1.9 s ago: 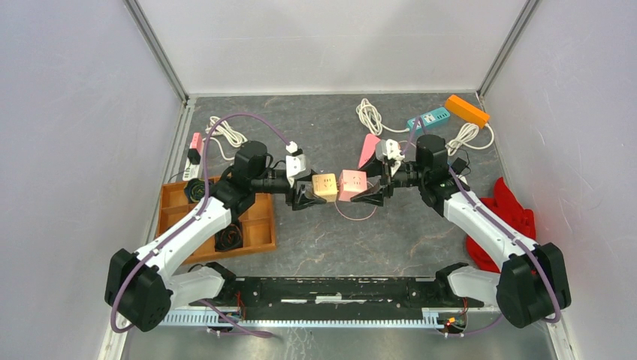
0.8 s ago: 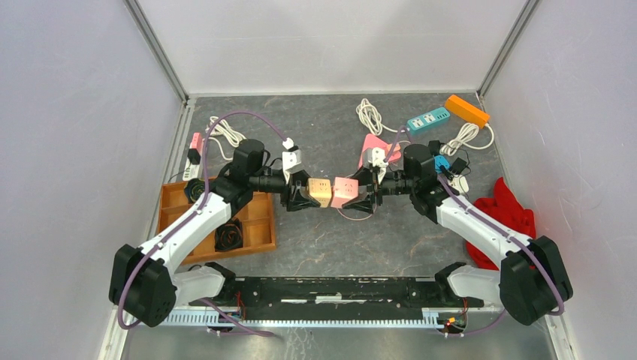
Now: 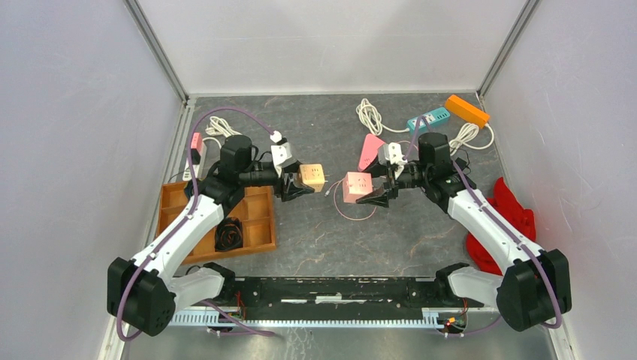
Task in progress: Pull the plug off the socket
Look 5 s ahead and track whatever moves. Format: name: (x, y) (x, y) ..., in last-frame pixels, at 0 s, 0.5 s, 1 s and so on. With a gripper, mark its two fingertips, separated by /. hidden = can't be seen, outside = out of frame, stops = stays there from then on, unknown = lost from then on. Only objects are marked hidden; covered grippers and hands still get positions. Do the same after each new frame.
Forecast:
tan cube adapter: (312, 177) (309, 161) (297, 143) (296, 132) (296, 118) (295, 106) (290, 105) stops
pink cube socket: (357, 187) (360, 186) (366, 179) (367, 179) (368, 180) (369, 180) (370, 175) (335, 125) (317, 124) (315, 106) (317, 107)
robot's left gripper: (310, 171)/(314, 189) (303, 158)/(312, 172) (289, 147)/(303, 149) (293, 131)/(307, 128) (292, 119)/(308, 113) (280, 110)/(301, 104) (259, 116)/(283, 115) (248, 158)/(273, 161) (244, 165)/(270, 168) (240, 167)/(267, 169) (239, 168)/(266, 170)
robot's right gripper: (356, 200)/(354, 179) (358, 197)/(358, 177) (362, 191)/(365, 173) (365, 188)/(369, 171) (366, 188)/(369, 170) (366, 190)/(369, 173) (367, 186)/(372, 170) (339, 140)/(344, 125) (318, 132)/(327, 120) (313, 111)/(322, 98) (312, 115)/(323, 98)

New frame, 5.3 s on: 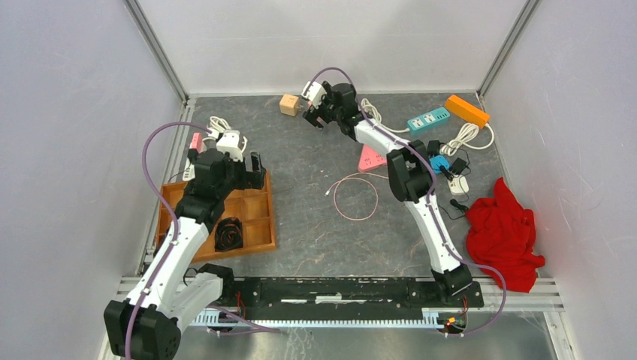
pink triangular socket: (377, 154) (377, 154) (377, 154) (377, 154) (377, 154) (377, 154) (366, 146) (354, 155) (346, 159) stops
pink charger plug with cable: hidden (393, 148) (393, 148) (393, 148) (393, 148) (393, 148) (387, 143) (376, 148) (367, 152) stops
robot's left gripper: (236, 167)/(264, 170) (235, 165)/(263, 168) (242, 165)/(268, 170) (243, 166)/(270, 171) (244, 166)/(270, 171) (244, 166)/(270, 171) (247, 165)/(273, 170) (296, 176)/(310, 173) (333, 174)/(346, 169) (344, 162)/(348, 159) (339, 162)/(344, 159)
robot's right gripper: (310, 117)/(322, 97) (345, 111)/(359, 85) (374, 140)/(394, 123) (381, 151)/(400, 138) (383, 152)/(399, 142) (387, 151)/(397, 145) (380, 143)/(389, 135) (367, 153)/(373, 144) (360, 155)/(365, 145) stops

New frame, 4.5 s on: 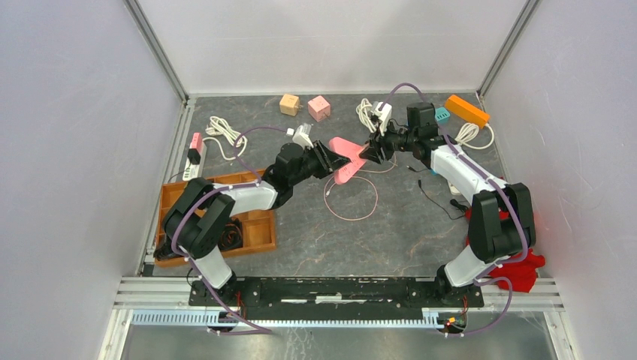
pink triangular socket: (346, 159) (343, 160) (341, 160) (340, 160) (336, 156) (324, 138) (312, 121) (327, 114) (336, 118) stops
robot's left gripper: (344, 162)/(348, 159) (339, 162)/(344, 159) (336, 163)/(340, 160) (335, 163)/(339, 160) (327, 164)/(332, 161) (303, 165)/(309, 162) (298, 136)/(304, 135) (324, 110)/(331, 113) (334, 114)/(341, 118) (329, 112)/(346, 121) (313, 93)/(335, 105)
robot's right gripper: (360, 154)/(365, 144) (358, 155)/(364, 145) (356, 155)/(361, 145) (355, 156)/(360, 145) (356, 156)/(361, 146) (357, 152)/(361, 141) (359, 151)/(363, 139) (362, 149)/(367, 137) (367, 147)/(372, 135) stops

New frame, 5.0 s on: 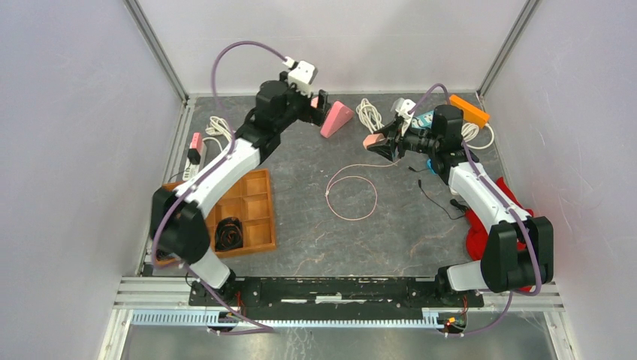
pink charger plug with cable: (373, 141) (379, 118) (387, 84) (399, 57) hidden hidden hidden (409, 150) (409, 150) (409, 150) hidden
robot's left gripper: (307, 93)/(331, 105) (291, 144)/(314, 158) (286, 151)/(308, 167) (285, 150)/(308, 166) (285, 150)/(308, 166) (284, 151)/(307, 166) (284, 152)/(307, 167) (282, 152)/(306, 167) (269, 150)/(295, 163) (231, 145)/(259, 150) (184, 141)/(211, 138)
robot's right gripper: (369, 145)/(374, 134) (371, 144)/(376, 131) (384, 81)/(393, 68) (397, 54)/(409, 42) (409, 104)/(419, 94) (405, 142)/(414, 135) (411, 146)/(427, 136) (417, 123)/(436, 108) (403, 151)/(418, 133) (394, 164)/(403, 148) (387, 169)/(396, 151)

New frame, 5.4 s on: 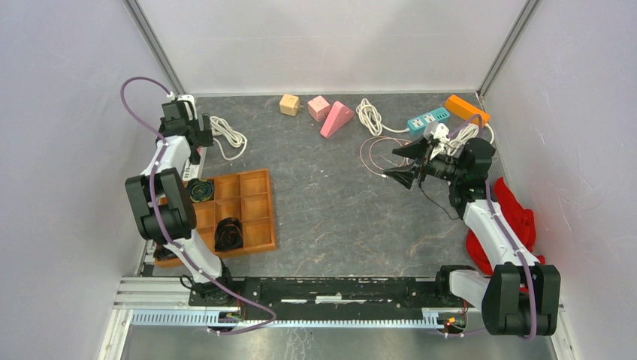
white and pink power strip: (193, 157) (193, 157) (193, 157) (195, 156) (208, 137) (241, 124) (279, 120) (313, 135) (336, 158) (351, 169) (358, 170)
black plug with cable: (193, 156) (193, 156) (193, 156) (195, 155) (205, 135) (237, 122) (275, 119) (309, 135) (332, 159) (346, 171) (353, 174)
robot's left gripper: (180, 144)/(206, 141) (185, 158)/(208, 155) (190, 157)/(203, 156) (195, 156)/(202, 155) (204, 135)/(211, 134) (239, 117)/(246, 117) (281, 113)/(287, 113) (315, 135)/(321, 135) (332, 161)/(338, 160) (346, 167)/(353, 166) (355, 172)/(362, 171)
robot's right gripper: (384, 170)/(392, 151) (378, 174)/(385, 155) (378, 175)/(385, 156) (378, 175)/(385, 155) (378, 175)/(385, 155) (379, 175)/(386, 155) (379, 174)/(386, 154) (378, 174)/(385, 155) (375, 176)/(382, 159) (365, 181)/(373, 168) (360, 187)/(366, 176)

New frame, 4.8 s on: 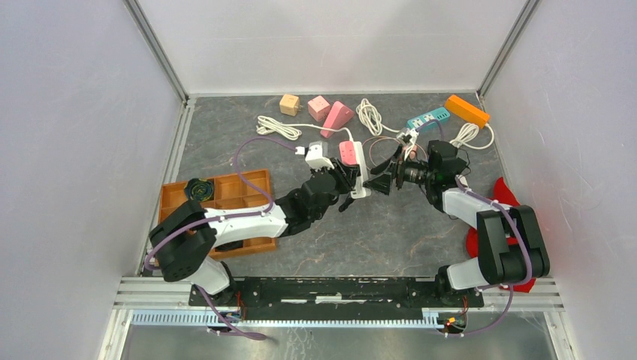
white and pink power strip: (355, 169) (362, 170) (361, 165) (363, 165) (368, 164) (369, 164) (374, 159) stops
black plug with cable: (350, 173) (357, 175) (356, 172) (357, 173) (361, 178) (354, 183) (322, 163) (286, 121) (252, 93) (236, 107) (238, 123)
robot's left gripper: (350, 168)/(357, 167) (357, 171)/(364, 170) (356, 167)/(363, 165) (356, 168)/(363, 166) (362, 172)/(368, 170) (355, 178)/(362, 176) (338, 171)/(346, 173) (290, 130)/(298, 130) (257, 88)/(263, 86) (235, 105)/(241, 102) (231, 128)/(243, 121)
robot's right gripper: (363, 184)/(370, 171) (359, 187)/(365, 178) (358, 186)/(362, 180) (358, 184)/(360, 181) (365, 183)/(369, 180) (366, 183)/(370, 180) (370, 179)/(374, 176) (375, 173)/(379, 168) stops

